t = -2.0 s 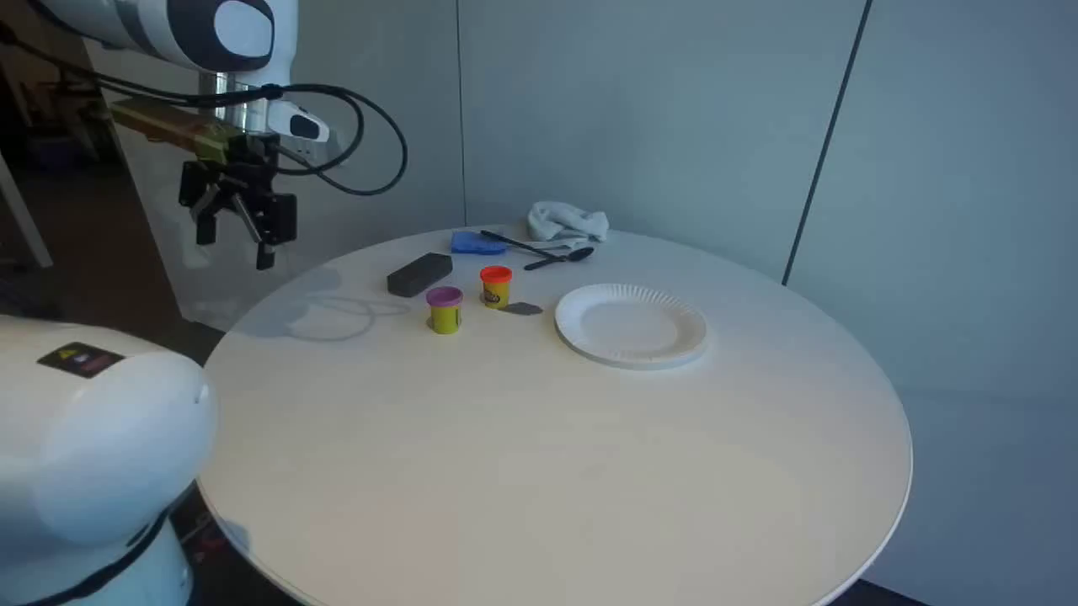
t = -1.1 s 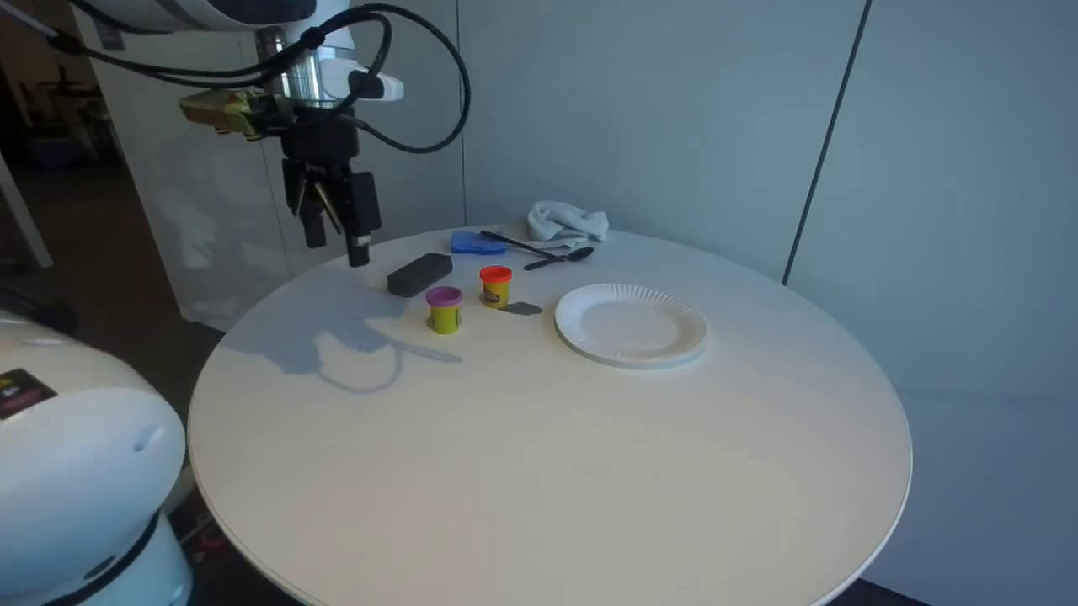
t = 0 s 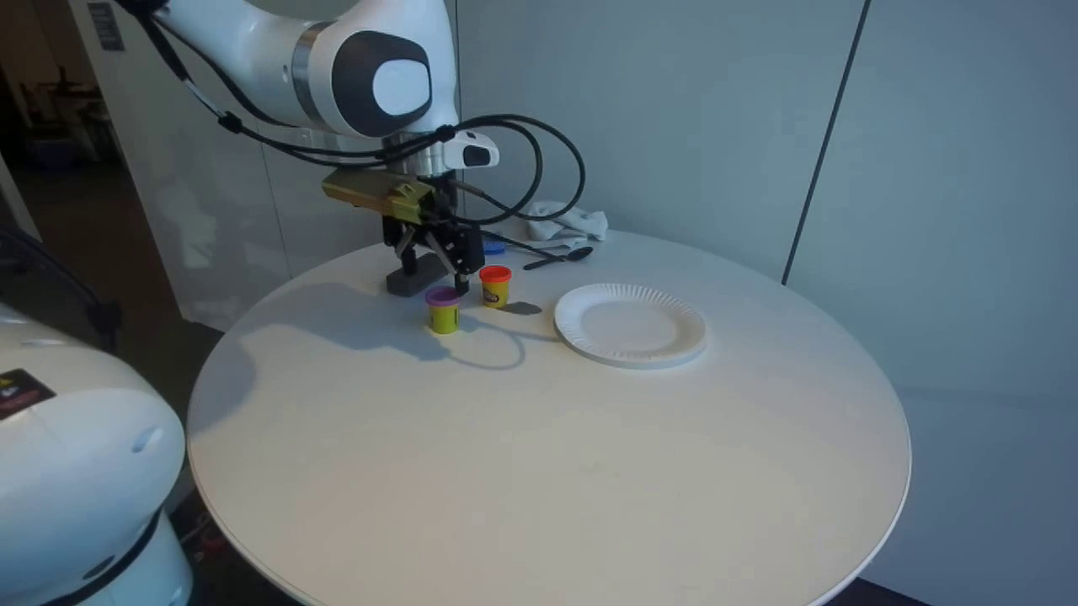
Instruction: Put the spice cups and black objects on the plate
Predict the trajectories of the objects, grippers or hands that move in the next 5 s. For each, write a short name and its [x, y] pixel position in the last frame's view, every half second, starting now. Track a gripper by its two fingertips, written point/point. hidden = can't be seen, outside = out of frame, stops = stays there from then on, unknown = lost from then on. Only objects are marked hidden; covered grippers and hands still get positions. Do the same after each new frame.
yellow cup with purple lid: [445, 310] [439, 308] [428, 295] [428, 272] [478, 225] [529, 190] [571, 212] [589, 249] [598, 269] [597, 275] [591, 288]
gripper: [461, 292]/[413, 276] [455, 315]/[415, 301] [446, 318]/[422, 310] [432, 276]/[406, 272] [473, 188]/[447, 190] [550, 195]/[521, 196] [591, 220]/[561, 219] [605, 260]/[577, 255] [612, 284]/[586, 276] [610, 287]/[583, 278] [604, 299]/[578, 289]

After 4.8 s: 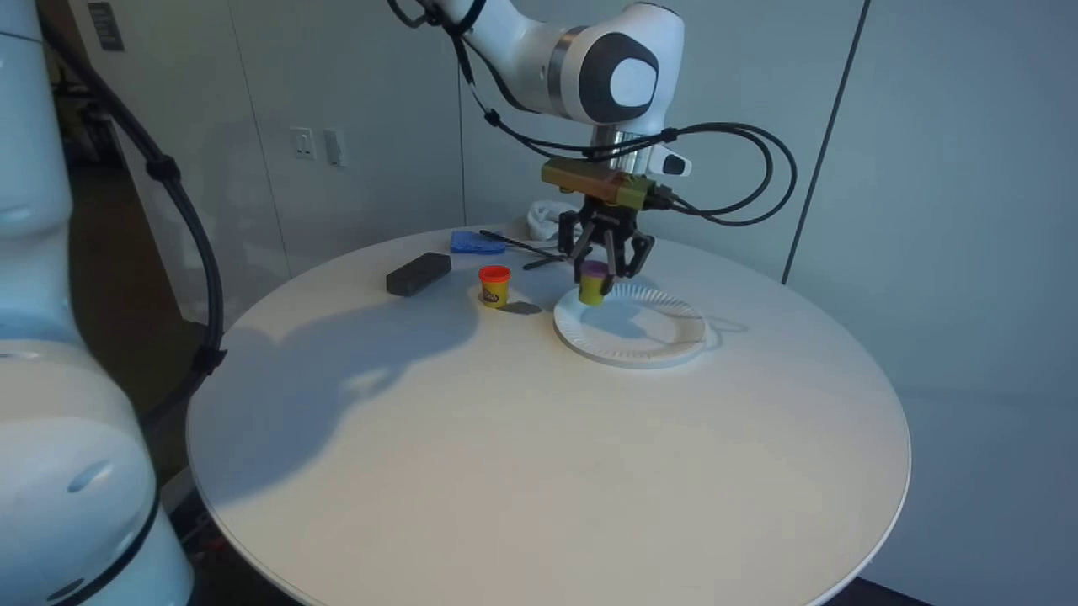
gripper: [605, 297]/[579, 287] [610, 297]/[572, 283] [619, 273]/[566, 257] [529, 250]/[477, 239] [502, 262]/[451, 257] [511, 271]/[464, 269] [538, 283]/[492, 278] [535, 275]/[488, 264] [521, 283]/[473, 269] [504, 291]/[476, 283] [520, 290]/[473, 279]

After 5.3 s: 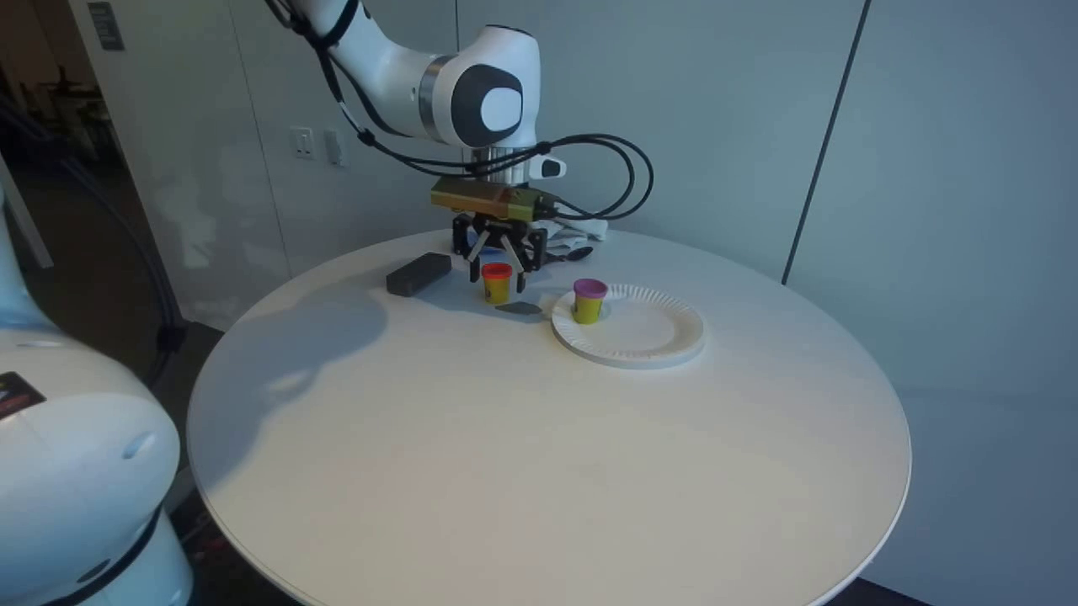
yellow cup with red lid: [497, 283] [507, 281] [523, 252] [549, 214] [574, 232] [601, 286] [612, 294] [610, 300] [608, 306] [607, 312] [607, 317]
gripper: [519, 290]/[476, 282] [520, 288]/[494, 287] [534, 268]/[508, 268] [561, 195]/[534, 200] [586, 246]/[561, 246] [607, 300]/[583, 296] [620, 302]/[599, 297] [610, 309]/[591, 302] [613, 315]/[593, 306] [628, 298]/[591, 285] [606, 206]/[566, 207]

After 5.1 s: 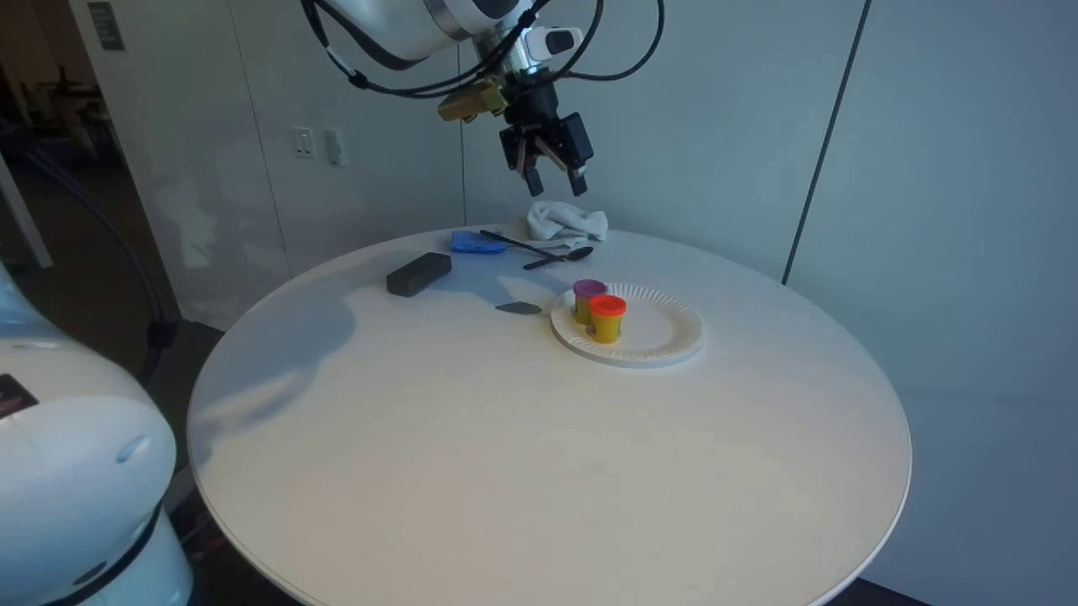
gripper: [581, 193]/[540, 195] [542, 217]/[497, 215] [556, 213]/[509, 212] [562, 220]/[517, 214] [554, 225]/[517, 216] [559, 235]/[529, 227] [561, 245]/[532, 234] [568, 260]/[539, 247] stops

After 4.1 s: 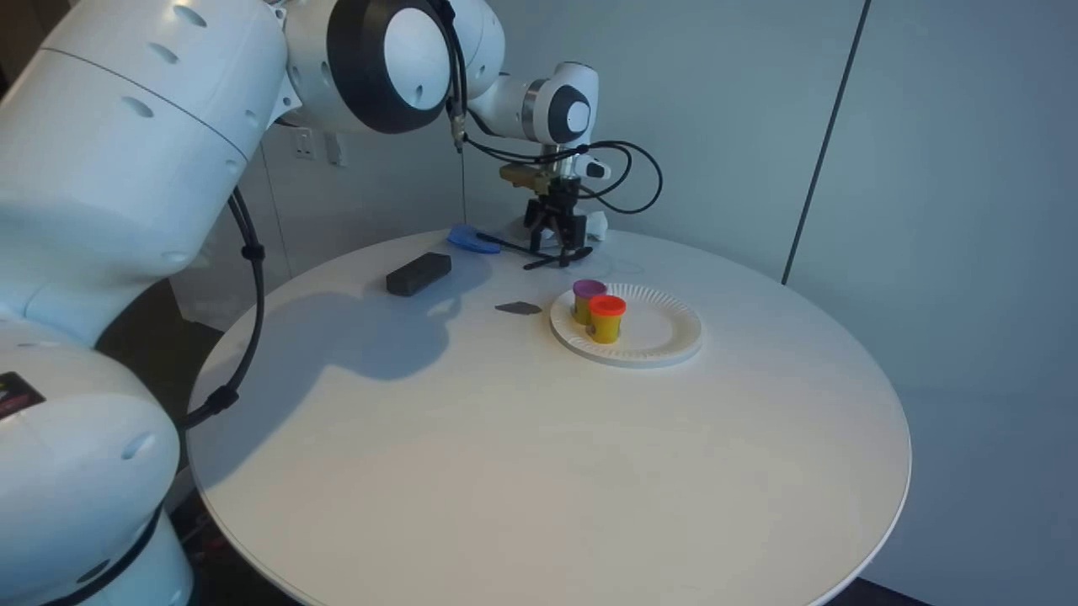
black plastic spoon: [563, 259] [563, 259] [563, 259] [561, 258] [560, 253] [562, 244] [567, 223] [576, 212] [567, 231] [566, 253] [584, 274]
black plastic knife: [514, 246] [514, 246] [514, 247] [518, 249] [529, 253] stops
blue sponge: [473, 241] [473, 241] [473, 241] [472, 242] [475, 252] [478, 263] stops
gripper: [563, 267]/[535, 253] [564, 261]/[535, 248] [564, 263]/[536, 249] [562, 265]/[541, 255] [557, 263]/[551, 261] [556, 259]/[553, 258] [563, 235]/[560, 234] [581, 222]/[579, 222] [555, 245]/[553, 245] [556, 271]/[555, 270] [580, 283]/[579, 283]

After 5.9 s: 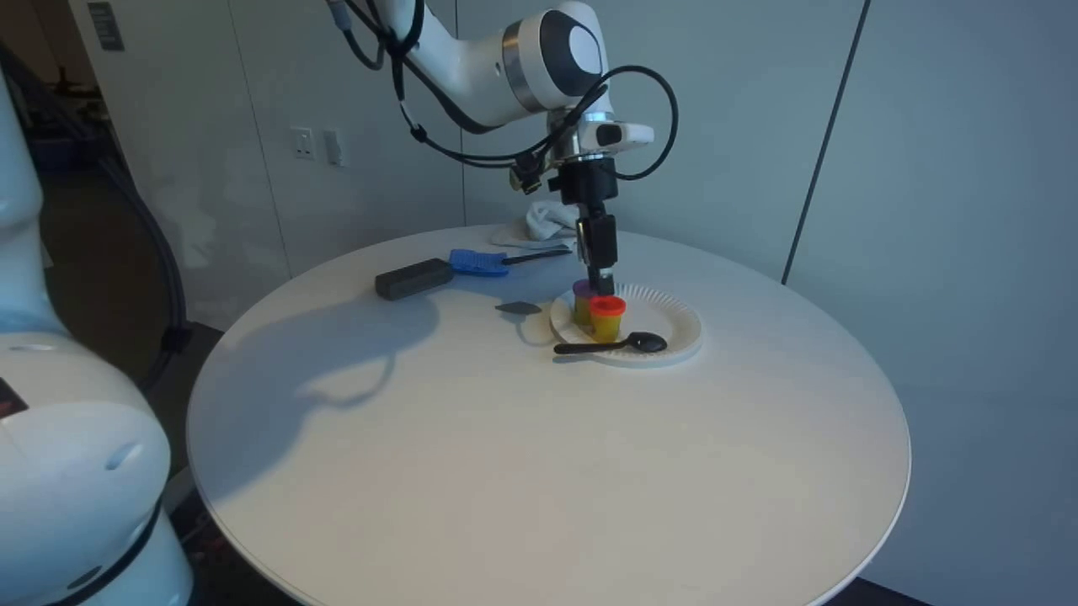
black plastic knife: [536, 256] [536, 256] [536, 256] [536, 256] [536, 256] [536, 256] [536, 256] [537, 256] [538, 256] [548, 244] [571, 205]
gripper: [608, 295]/[599, 290] [603, 235]/[581, 235] [536, 200]/[507, 197] [529, 228]/[491, 217] [536, 249]/[495, 236] [558, 255]/[518, 244] [557, 265]/[521, 254] [552, 270]/[529, 263] [537, 265]/[532, 264] [549, 256]/[543, 254] [578, 207]/[572, 207]

